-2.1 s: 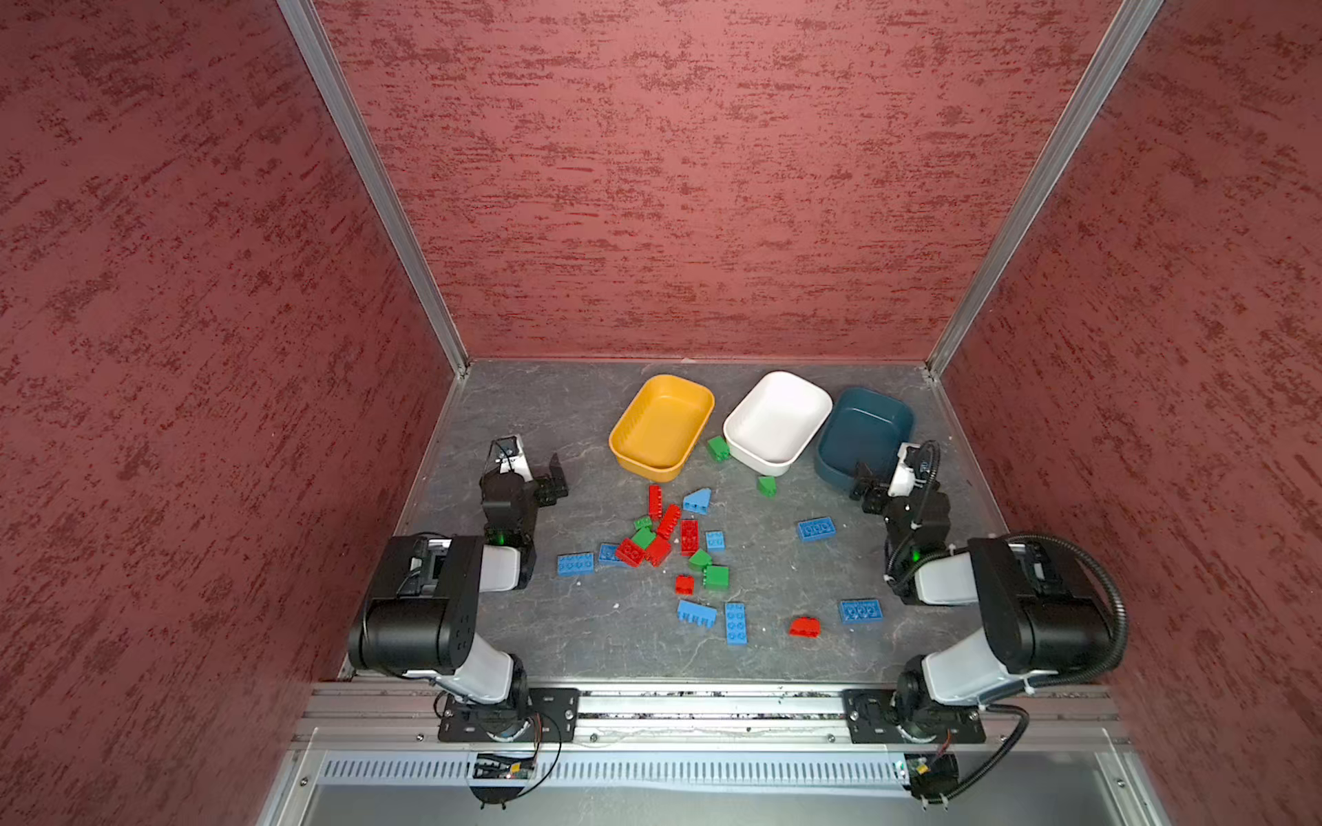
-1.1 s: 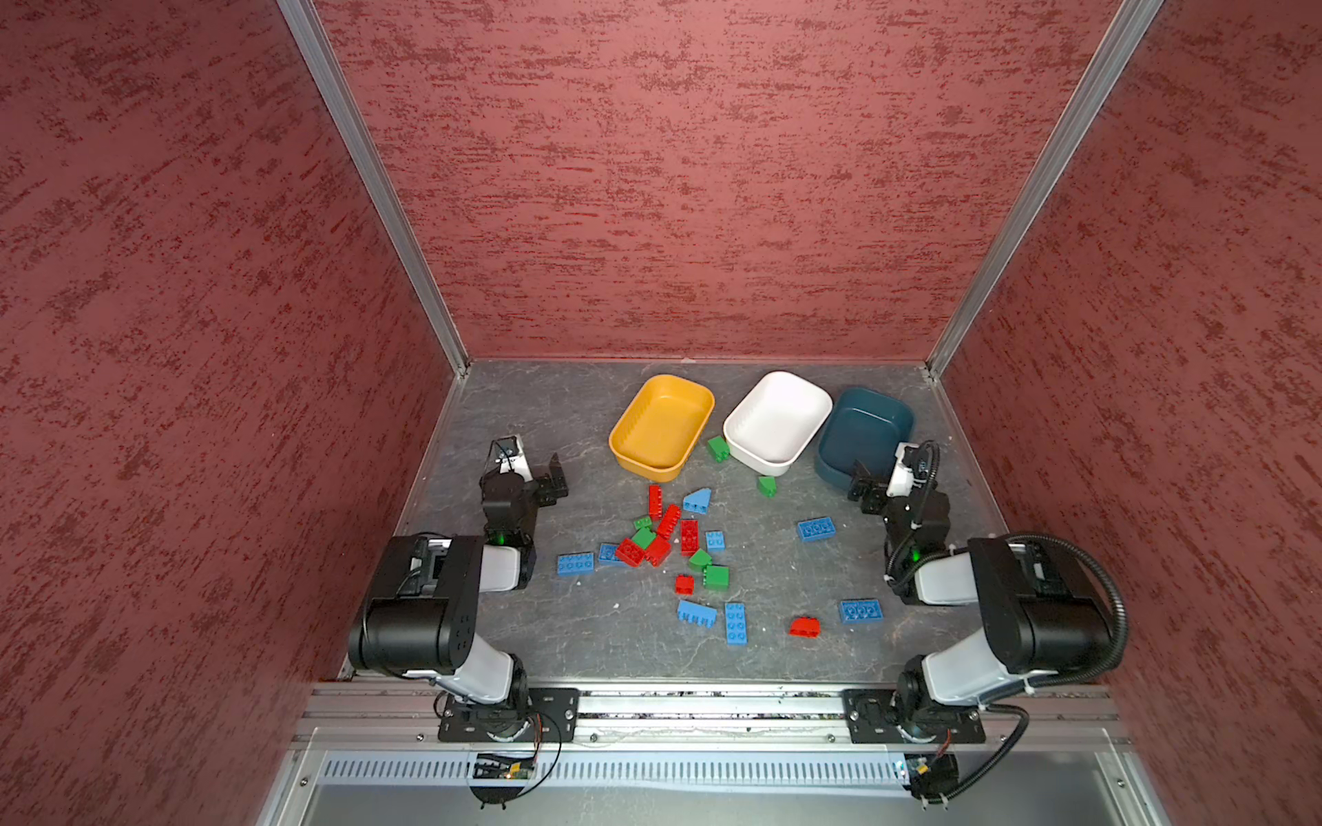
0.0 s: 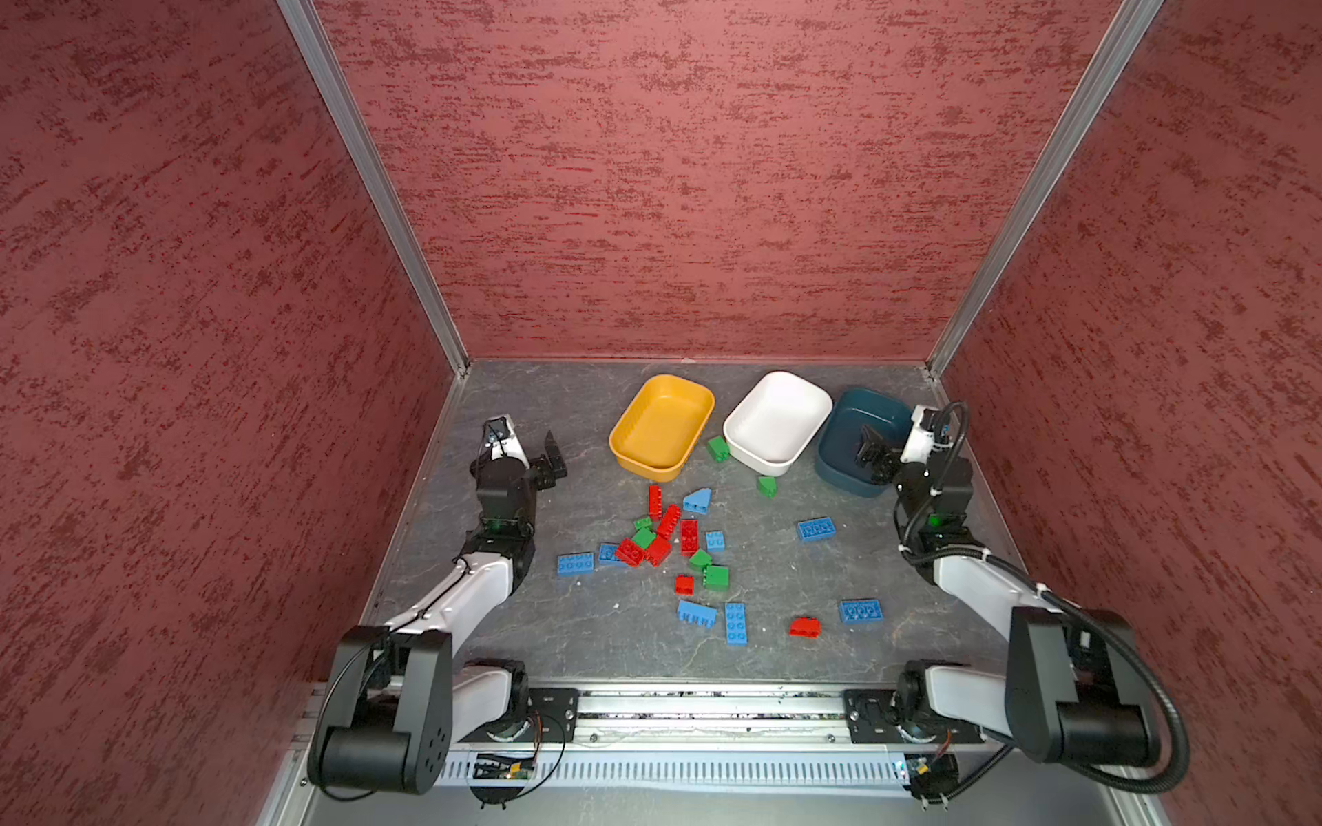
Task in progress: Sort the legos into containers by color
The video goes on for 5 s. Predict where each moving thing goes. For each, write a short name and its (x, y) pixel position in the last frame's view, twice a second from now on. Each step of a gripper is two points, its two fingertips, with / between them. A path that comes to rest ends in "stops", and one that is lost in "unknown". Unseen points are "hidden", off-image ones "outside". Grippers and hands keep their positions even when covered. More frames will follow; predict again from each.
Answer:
blue lego brick: (816, 529) (816, 529) (816, 529) (818, 530) (827, 530) hidden hidden (861, 446) hidden (861, 444) (861, 444)
robot's left gripper: (499, 447)/(550, 435) (492, 462)/(537, 432) (497, 474)/(539, 444) (504, 484)/(544, 454) (529, 484)/(573, 459) (544, 480)/(591, 458) (543, 486)/(590, 461) (542, 495)/(587, 467) (568, 512)/(617, 492) (603, 542)/(654, 546) (614, 547)/(646, 561)
robot's right gripper: (863, 426)/(912, 433) (858, 454)/(883, 491) (823, 504)/(849, 543) (806, 516)/(823, 537) (823, 529)/(835, 543) (854, 461)/(865, 474) (879, 420)/(889, 432) (866, 397)/(901, 426) (813, 455)/(855, 467) (805, 486)/(849, 495) (810, 473)/(857, 482)

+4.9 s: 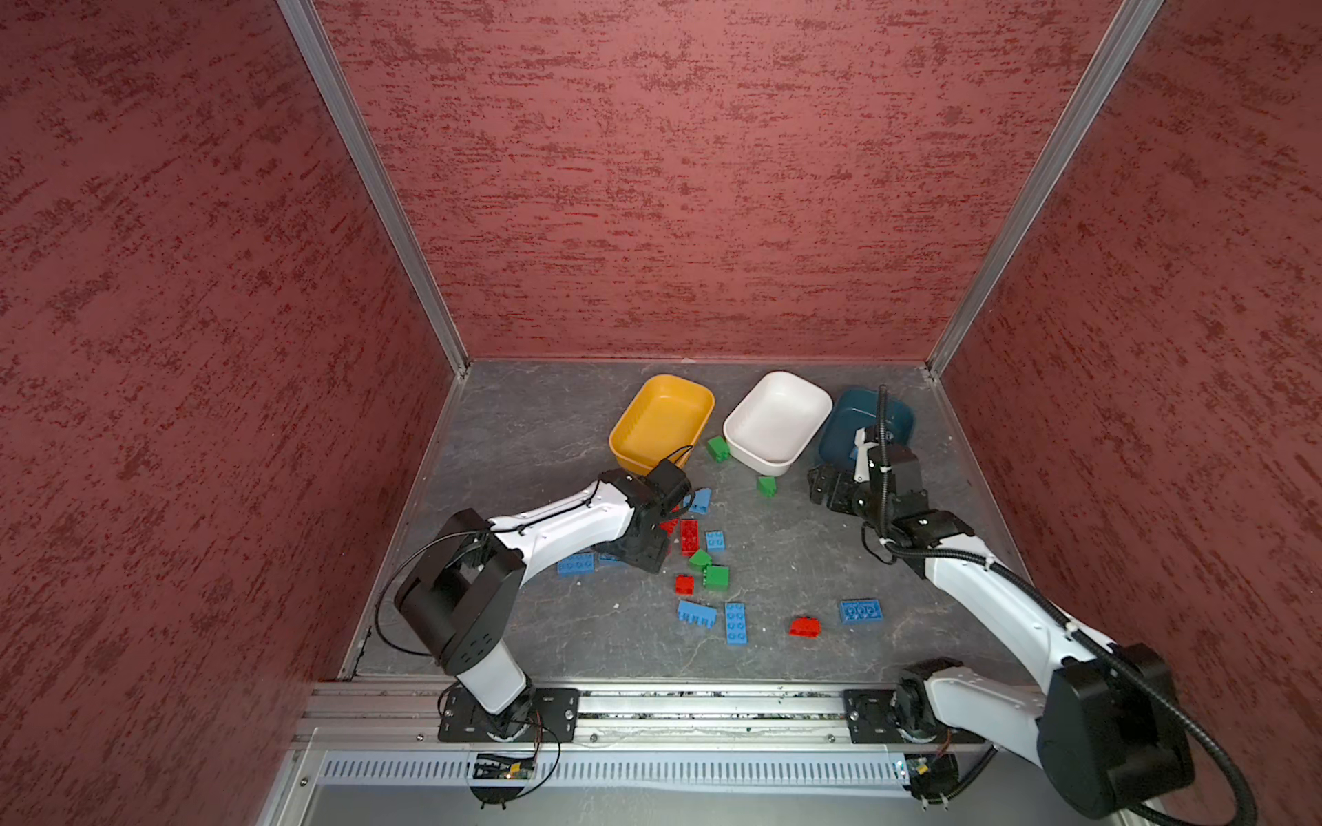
robot's left gripper: (612, 547)/(649, 562) (620, 548)/(643, 559) (659, 491)/(684, 497) (752, 423)/(773, 422) (758, 417)/(797, 413) (687, 415)/(735, 409) (647, 426)/(694, 413) (647, 425)/(693, 410) (647, 432)/(692, 418) (623, 443)/(669, 426) (609, 451)/(652, 428)
robot's right gripper: (810, 474)/(856, 483) (815, 471)/(863, 481) (817, 466)/(865, 476) (827, 443)/(869, 465) (797, 457)/(836, 470) (762, 481)/(798, 490) (753, 472)/(788, 481) (753, 487)/(782, 490) (755, 483)/(770, 483) (730, 472)/(744, 471) (672, 418)/(685, 415)

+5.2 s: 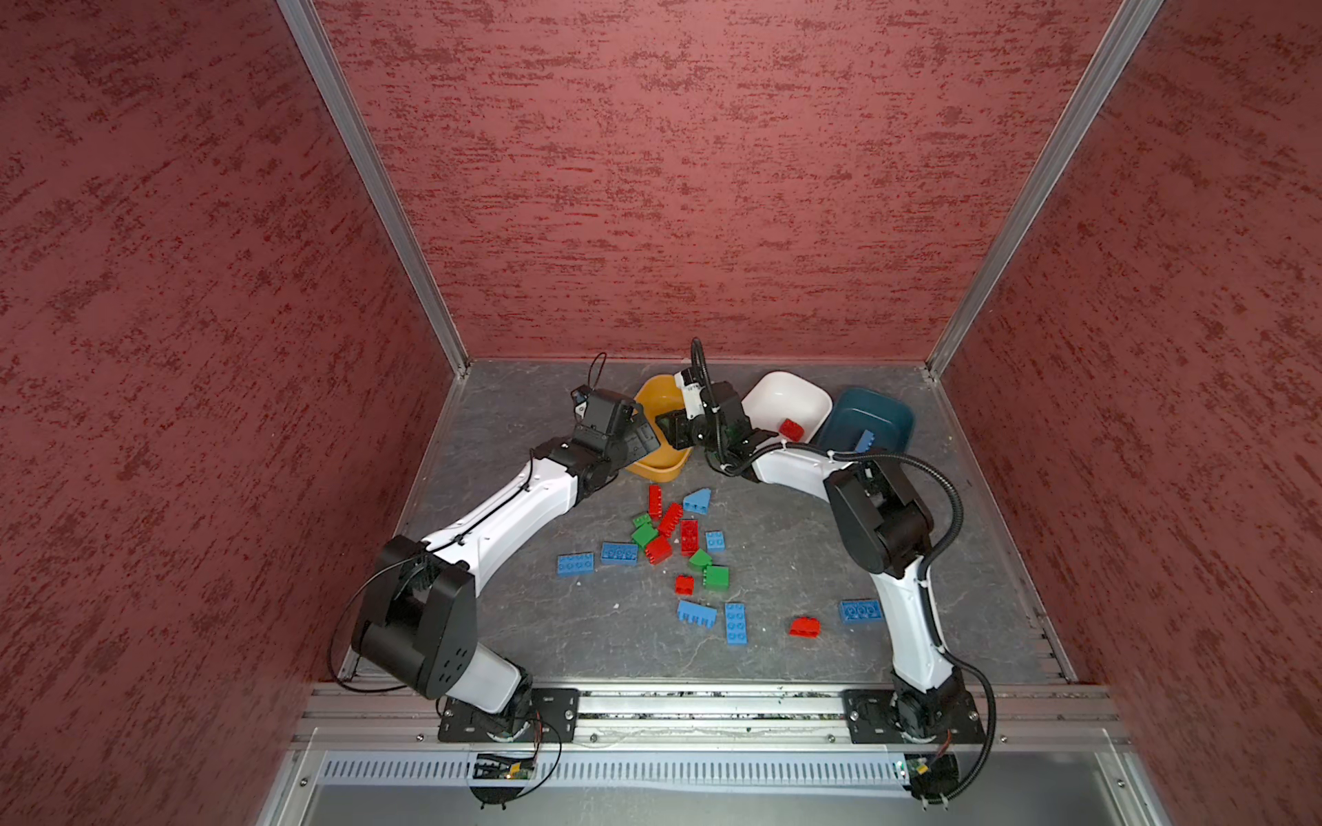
green lego brick: hidden hidden (719, 448) hidden hidden hidden (711, 449) (686, 419) (674, 445) (675, 442) hidden
robot's left gripper: (604, 455)/(648, 431) (601, 456)/(644, 431) (601, 456)/(644, 431) (603, 456)/(645, 431) (603, 456)/(645, 431) (603, 457)/(646, 432) (599, 475)/(643, 454) (604, 503)/(648, 485) (634, 500)/(666, 492) (648, 500)/(667, 497) (656, 503)/(667, 502)
robot's right gripper: (658, 418)/(673, 414) (678, 438)/(702, 430) (712, 461)/(737, 459) (709, 449)/(734, 448) (710, 448)/(728, 446) (715, 459)/(731, 457) (714, 454)/(728, 450) (684, 423)/(698, 419) (661, 412)/(685, 406) (729, 409)/(768, 410) (722, 432)/(756, 430)

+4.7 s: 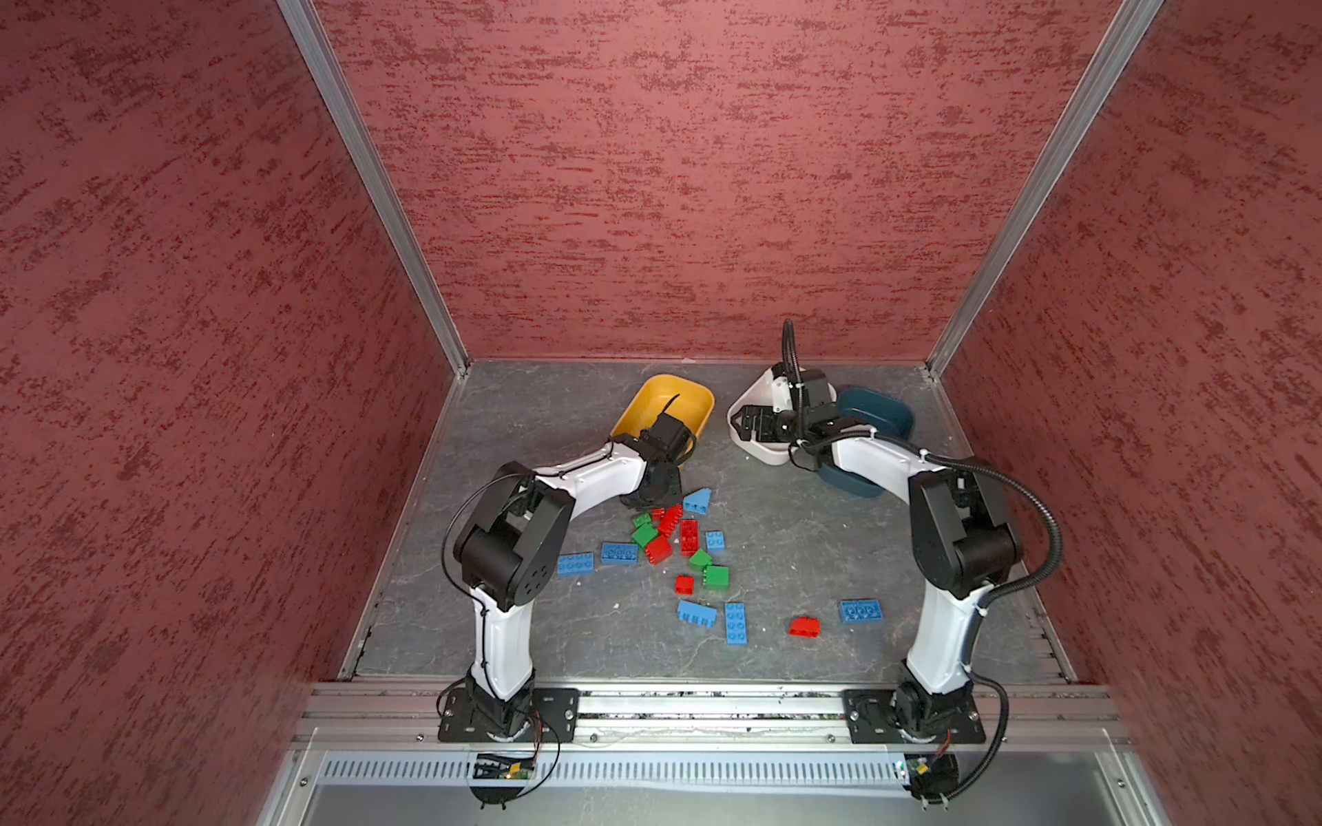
long red lego brick: (655, 500) hidden hidden hidden hidden (767, 450) stops
blue lego brick: (859, 609) (859, 609) (859, 609) (859, 609) (859, 609) (859, 609) (859, 609) (859, 609) (859, 609) (861, 576) (861, 551)
robot's left gripper: (653, 501)/(667, 500) (655, 507)/(666, 506) (660, 490)/(671, 489) (701, 455)/(713, 454) (752, 436)/(763, 436) (762, 430)/(782, 430) (741, 423)/(780, 423) (710, 435)/(753, 429) (699, 431)/(742, 423) (696, 429)/(739, 421) (681, 432)/(726, 422)
robot's right gripper: (733, 420)/(771, 420) (719, 444)/(751, 440) (719, 474)/(748, 467) (742, 466)/(777, 456) (823, 462)/(868, 480) (834, 487)/(879, 513) (867, 532)/(906, 575) (845, 587)/(877, 638) (846, 591)/(861, 629) (857, 595)/(864, 612) (854, 480)/(863, 494)

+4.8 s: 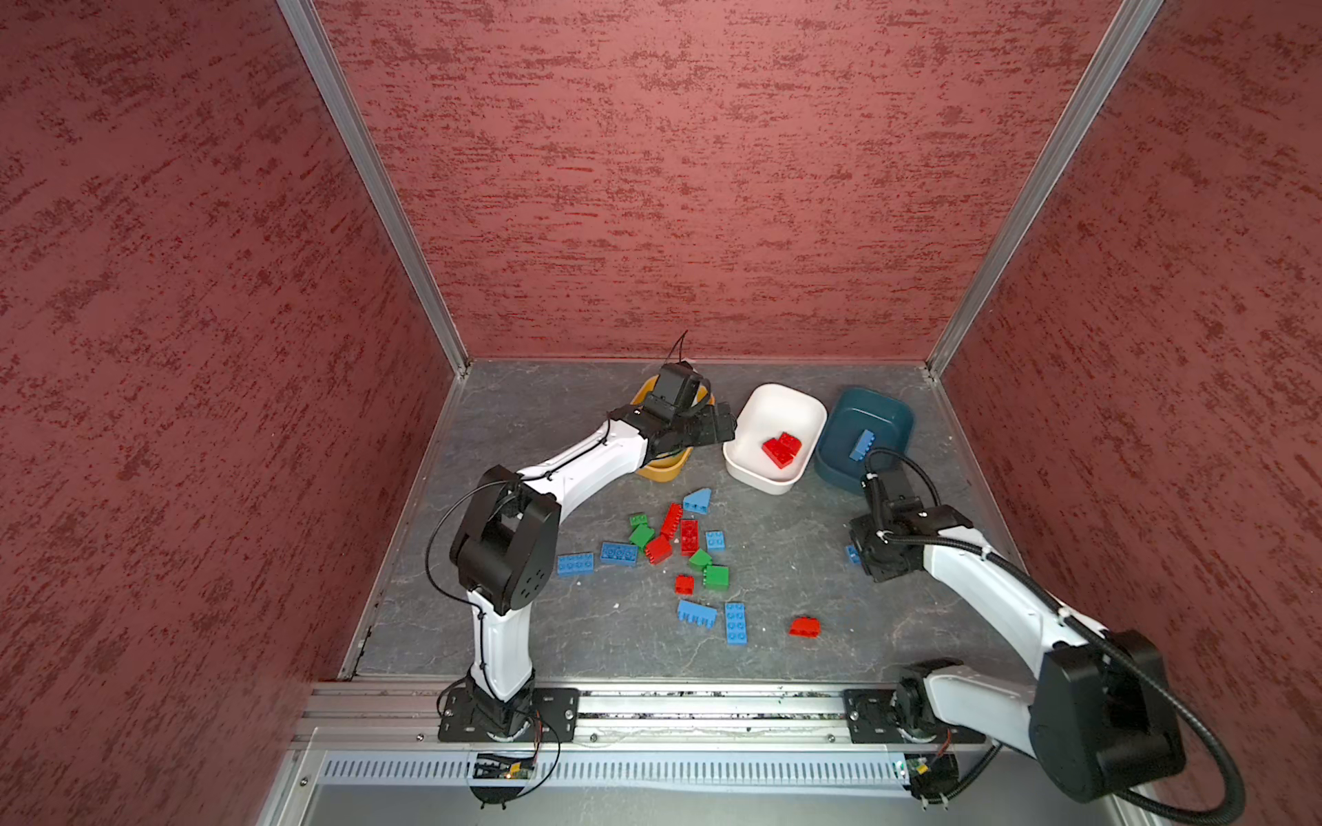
blue lego brick: (861, 551) hidden hidden (834, 440) (836, 440) (837, 440) (837, 440) hidden hidden hidden hidden
blue lego brick: (576, 562) (576, 562) (576, 562) (576, 562) (576, 562) hidden hidden hidden hidden hidden (742, 477)
robot's left gripper: (692, 431)/(736, 423) (657, 436)/(702, 423) (611, 463)/(656, 441) (556, 517)/(600, 487) (547, 558)/(593, 532) (560, 580)/(597, 568) (562, 574)/(595, 566) (577, 539)/(611, 536) (662, 484)/(694, 494) (718, 469)/(745, 489) (723, 471)/(749, 492)
robot's right gripper: (860, 543)/(868, 560) (848, 444)/(858, 454) (859, 417)/(870, 426) (843, 415)/(861, 428) (838, 403)/(872, 429) (836, 398)/(869, 425) (828, 399)/(860, 425) (808, 400)/(838, 419) (742, 421)/(767, 426) (726, 454)/(739, 454) (728, 462)/(731, 462)

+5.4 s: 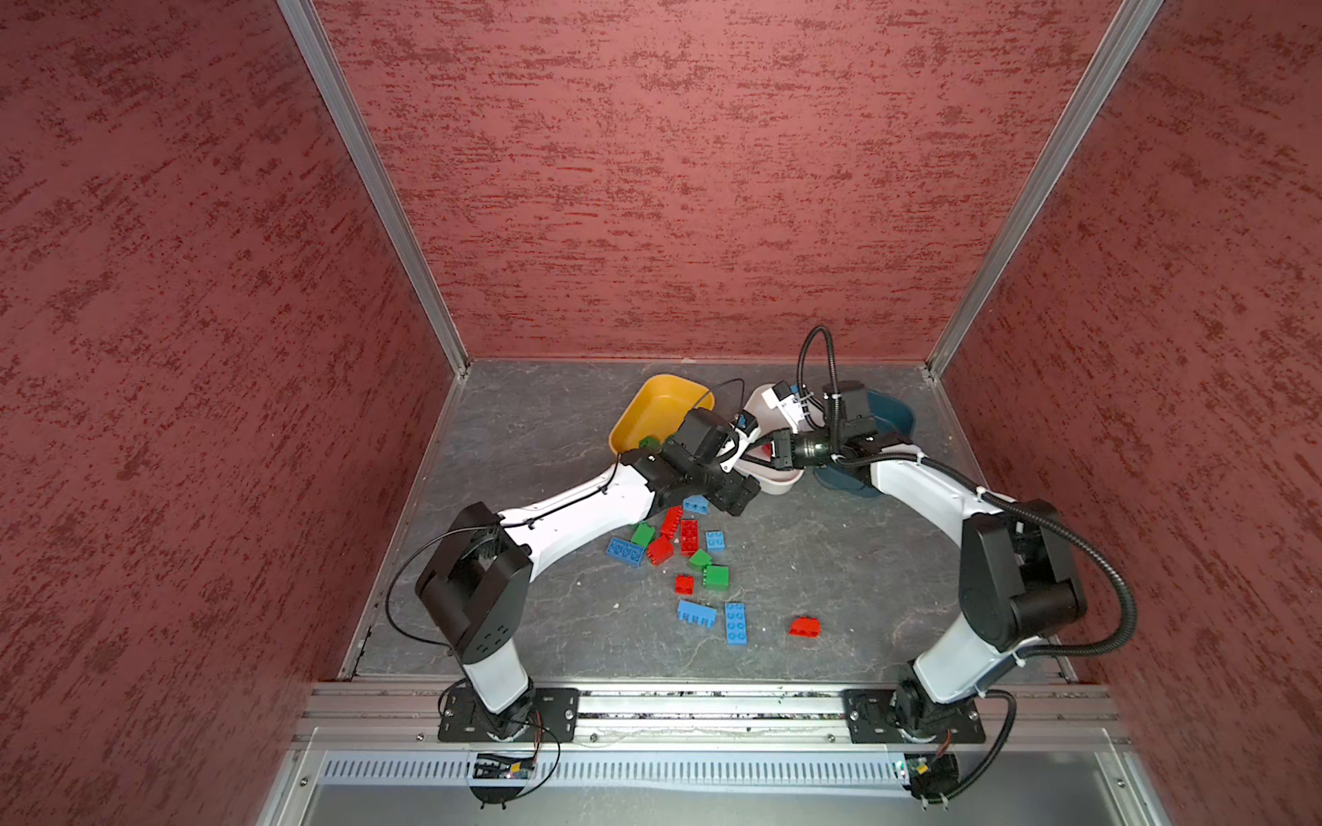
blue lego brick: hidden (748, 500) (752, 506) hidden (826, 432) (838, 428) (853, 423) stops
robot's left gripper: (724, 464)/(758, 490) (704, 460)/(745, 483) (624, 446)/(671, 443) (618, 454)/(664, 444) (601, 475)/(647, 459) (598, 480)/(644, 463) (598, 486)/(644, 469) (600, 487)/(645, 469) (605, 490)/(649, 470) (617, 491)/(660, 472) (618, 492)/(661, 473)
robot's right gripper: (739, 452)/(740, 453) (750, 443)/(755, 444) (725, 489)/(749, 484) (739, 512)/(757, 507) (764, 480)/(778, 476) (852, 448)/(866, 454) (848, 414)/(872, 424) (801, 432)/(832, 439) (783, 528)/(821, 536) (781, 622)/(825, 632) (786, 631)/(819, 636)

